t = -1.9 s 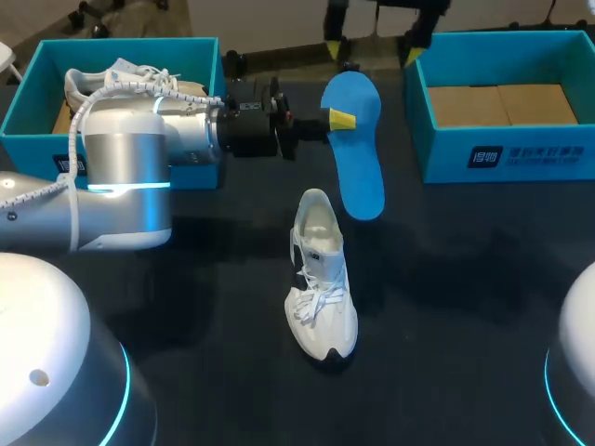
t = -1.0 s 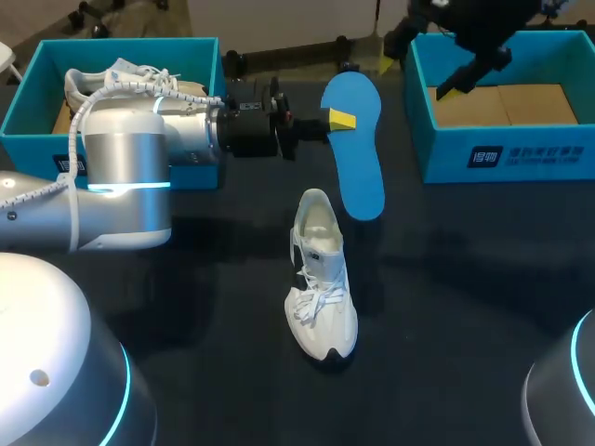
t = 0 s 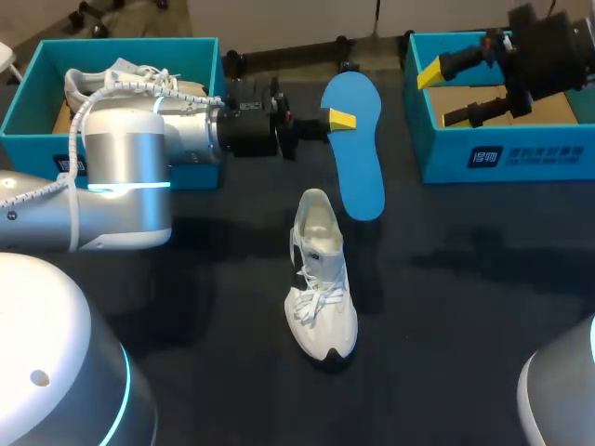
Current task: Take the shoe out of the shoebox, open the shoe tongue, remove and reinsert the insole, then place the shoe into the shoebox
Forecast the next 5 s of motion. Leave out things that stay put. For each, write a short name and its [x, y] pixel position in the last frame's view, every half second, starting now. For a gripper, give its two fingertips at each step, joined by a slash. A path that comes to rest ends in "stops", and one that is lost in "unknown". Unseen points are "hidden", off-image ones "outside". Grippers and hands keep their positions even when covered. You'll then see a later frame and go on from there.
blue and black insole: [355, 142] [355, 142] [355, 142] [355, 141] [350, 127] [344, 113] [337, 104] [334, 107] [333, 112] [330, 113] [330, 122]
robot's left gripper: [355, 124]/[355, 122] [355, 124]/[355, 122] [355, 124]/[355, 122] [356, 124]/[356, 122] [348, 120]/[347, 120] [343, 123]/[342, 124] [341, 115]/[341, 117] [338, 117]/[337, 120] [335, 120]/[335, 123] stops
robot's right gripper: [420, 87]/[442, 122] [427, 106]/[439, 142] [427, 115]/[434, 151] stops

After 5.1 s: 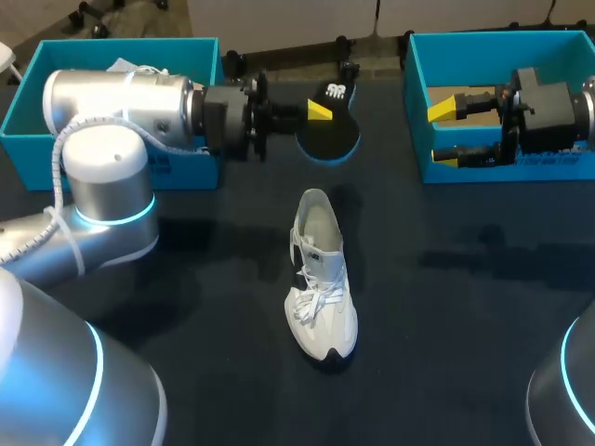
blue and black insole: [330, 124] [333, 132] [341, 133] [359, 137] [373, 136] [379, 136] [379, 135] [385, 132] [389, 124] [384, 112] [380, 107]
robot's left gripper: [331, 117]/[331, 120] [333, 125]/[333, 127] [339, 127]/[339, 129] [358, 131]/[358, 133] [373, 129]/[372, 131] [377, 128]/[377, 130] [379, 122]/[378, 134] [360, 107]/[354, 149] [325, 122]/[316, 170] [307, 144]/[286, 188] [305, 153]/[274, 192]
robot's right gripper: [428, 119]/[432, 155] [422, 121]/[426, 156] [399, 122]/[405, 156] [380, 129]/[386, 157] [372, 138]/[374, 154] [370, 143]/[371, 152] [371, 146]/[371, 147] [376, 143]/[376, 145] [380, 135]/[380, 137] [377, 130]/[377, 130] [373, 126]/[373, 127]

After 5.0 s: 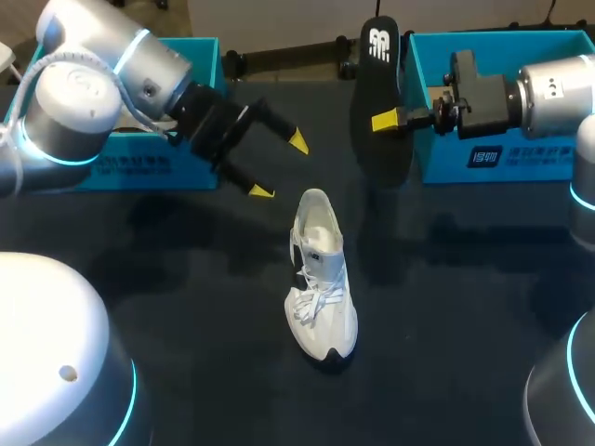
blue and black insole: [380, 107] [380, 105] [377, 104] [372, 103] [367, 102] [366, 101] [362, 102] [354, 106] [344, 117] [334, 129] [331, 147]
robot's left gripper: [305, 153]/[274, 192] [306, 152]/[274, 190] [301, 149]/[268, 188] [293, 157]/[262, 198] [296, 163]/[268, 204] [295, 169]/[270, 210] [285, 188]/[268, 228] [277, 202]/[264, 242] [276, 205]/[268, 244] [279, 204]/[272, 244] [281, 201]/[273, 241]
robot's right gripper: [373, 126]/[373, 127] [373, 126]/[373, 127] [367, 131]/[367, 131] [359, 129]/[360, 128] [360, 129]/[360, 129] [359, 133]/[359, 133] [357, 131]/[357, 131] [343, 136]/[343, 135] [327, 152]/[327, 152] [327, 157]/[327, 156] [324, 172]/[324, 172]

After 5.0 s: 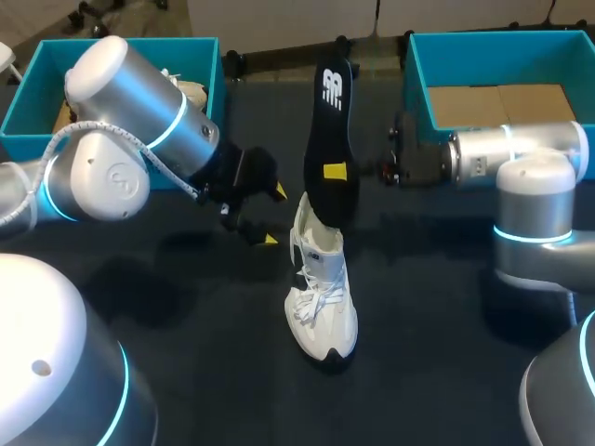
blue and black insole: [331, 147] [331, 153] [331, 153] [325, 152] [319, 150] [315, 155] [313, 164] [312, 180] [311, 195] [313, 201] [317, 201]
robot's right gripper: [324, 172]/[324, 172] [324, 179]/[324, 178] [324, 179]/[324, 178] [319, 175]/[319, 174] [309, 174]/[309, 174] [310, 178]/[310, 178] [307, 190]/[307, 189] [307, 205]/[307, 204] [306, 224]/[306, 223] [308, 227]/[308, 226] [306, 216]/[307, 211]

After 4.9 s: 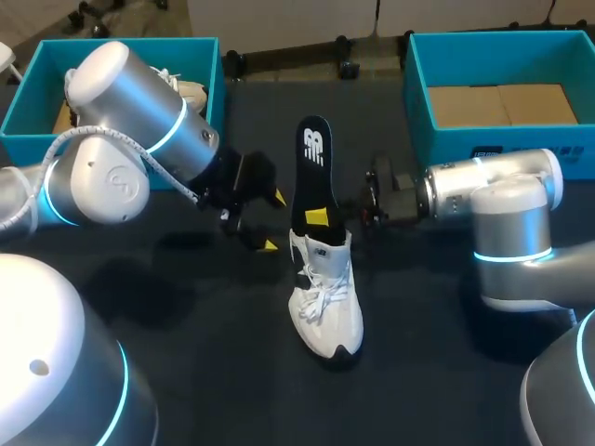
blue and black insole: [317, 200] [317, 206] [318, 212] [318, 218] [318, 220] [319, 230] [318, 238] [320, 240] [320, 247] [321, 254] [321, 261]
robot's right gripper: [306, 218]/[307, 213] [307, 210]/[307, 209] [308, 229]/[308, 228] [310, 224]/[310, 222] [311, 211]/[311, 210] [314, 227]/[314, 226] [312, 228]/[312, 226] [313, 215]/[313, 215] [314, 234]/[314, 234] [313, 228]/[313, 225] [316, 221]/[316, 220]

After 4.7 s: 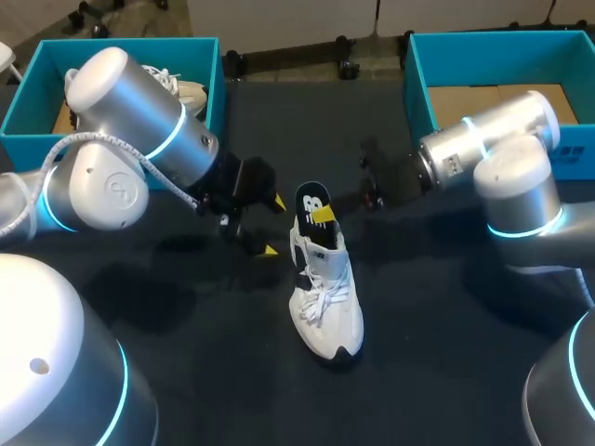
blue and black insole: [321, 256] [321, 264] [322, 272] [323, 273] [323, 271] stops
robot's right gripper: [313, 219]/[314, 217] [316, 228]/[317, 228] [315, 237]/[315, 236] [314, 221]/[315, 219] [315, 225]/[315, 225] [317, 213]/[317, 213] [320, 221]/[322, 219] [318, 231]/[321, 228] [315, 238]/[318, 236] [317, 237]/[318, 237] [319, 244]/[319, 244]

